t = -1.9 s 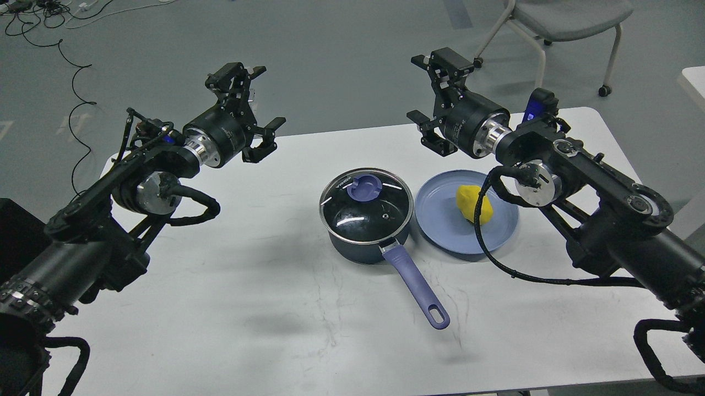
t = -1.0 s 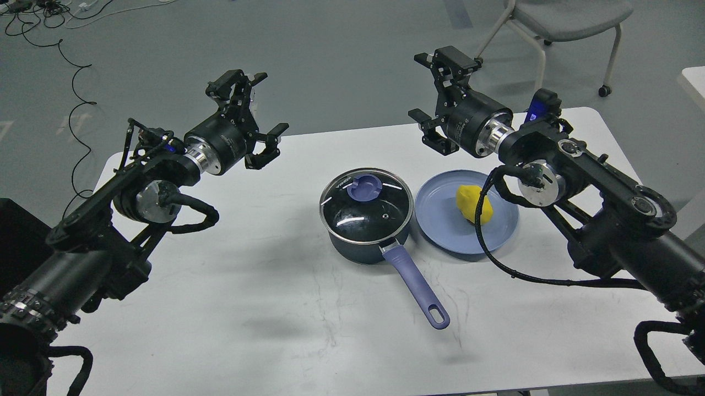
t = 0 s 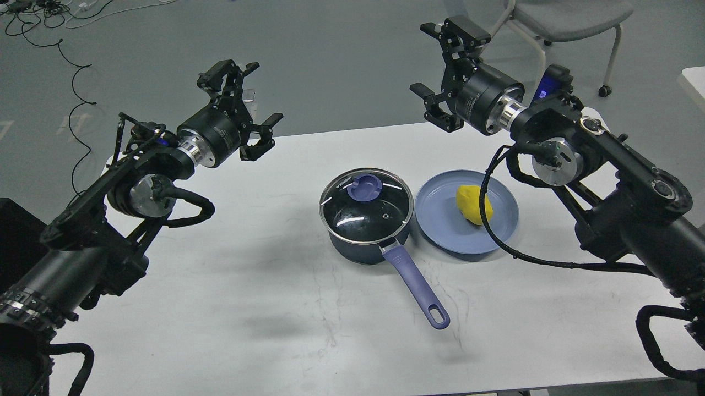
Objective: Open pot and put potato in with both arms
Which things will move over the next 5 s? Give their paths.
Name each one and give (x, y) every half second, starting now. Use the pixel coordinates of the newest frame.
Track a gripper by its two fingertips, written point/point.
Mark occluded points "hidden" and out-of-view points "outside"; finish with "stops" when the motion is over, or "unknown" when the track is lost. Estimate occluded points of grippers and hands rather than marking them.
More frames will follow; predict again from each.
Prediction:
robot's left gripper: (255, 61)/(279, 108) (260, 48)/(268, 92) (356, 64)/(318, 51) (418, 180)/(397, 127) (444, 188)/(421, 137) (411, 170)/(383, 131) (390, 176)/(362, 141) (387, 199)/(361, 162) (394, 203)/(368, 167) (389, 211)/(364, 175) (389, 208)/(368, 179)
robot's right gripper: (421, 26)/(409, 81) (419, 31)/(409, 86) (424, 35)/(413, 89) (425, 38)/(415, 93) (438, 37)/(428, 91) (505, 29)/(480, 83) (545, 60)/(516, 108) (555, 65)/(526, 112) (559, 70)/(530, 116) (559, 74)/(531, 120) (566, 76)/(538, 122)

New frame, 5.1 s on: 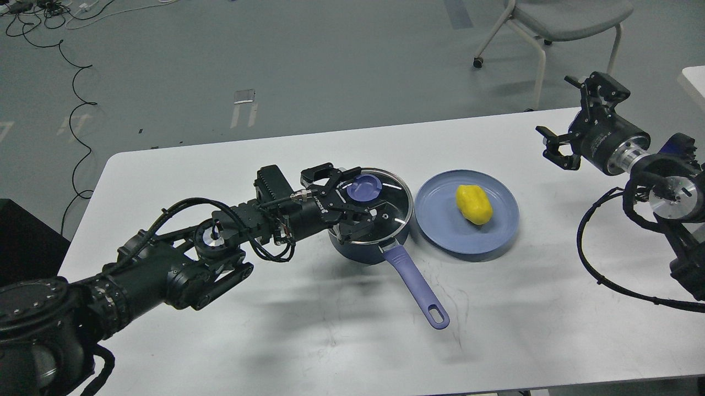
glass lid with blue knob: (366, 206) (367, 205) (356, 192) (340, 175) (272, 192) (248, 239) (237, 249) stops
robot's left gripper: (389, 207)/(369, 180) (383, 200)/(369, 182) (384, 199)/(375, 187) (359, 164)/(349, 152) (260, 182)/(249, 172) (255, 231)/(244, 221) (253, 246)/(222, 224) (246, 207)/(213, 193) (182, 28)/(178, 66) (182, 27)/(186, 69) (183, 28)/(186, 69)
robot's right gripper: (565, 77)/(537, 123) (563, 84)/(537, 129) (566, 84)/(540, 129) (563, 84)/(537, 129) (554, 85)/(530, 130) (555, 86)/(532, 131) (554, 87)/(531, 132) (548, 68)/(530, 115) (499, 105)/(533, 113) (462, 189)/(498, 186) (460, 202)/(476, 200)

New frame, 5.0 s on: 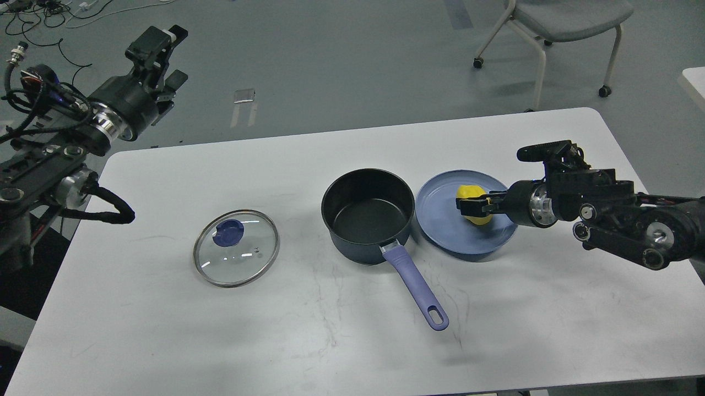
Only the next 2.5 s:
yellow potato: (475, 205) (459, 189) (394, 147) (364, 185) (360, 221) (362, 216)
robot's left gripper: (183, 28)/(186, 69) (183, 29)/(185, 69) (185, 26)/(187, 67) (180, 19)/(184, 60) outside/(196, 32) outside/(206, 31)
robot's right gripper: (461, 204)/(477, 201) (459, 184)/(461, 184) (379, 165)/(385, 163) (348, 189)/(381, 178) (356, 60)/(381, 89) outside/(439, 57)

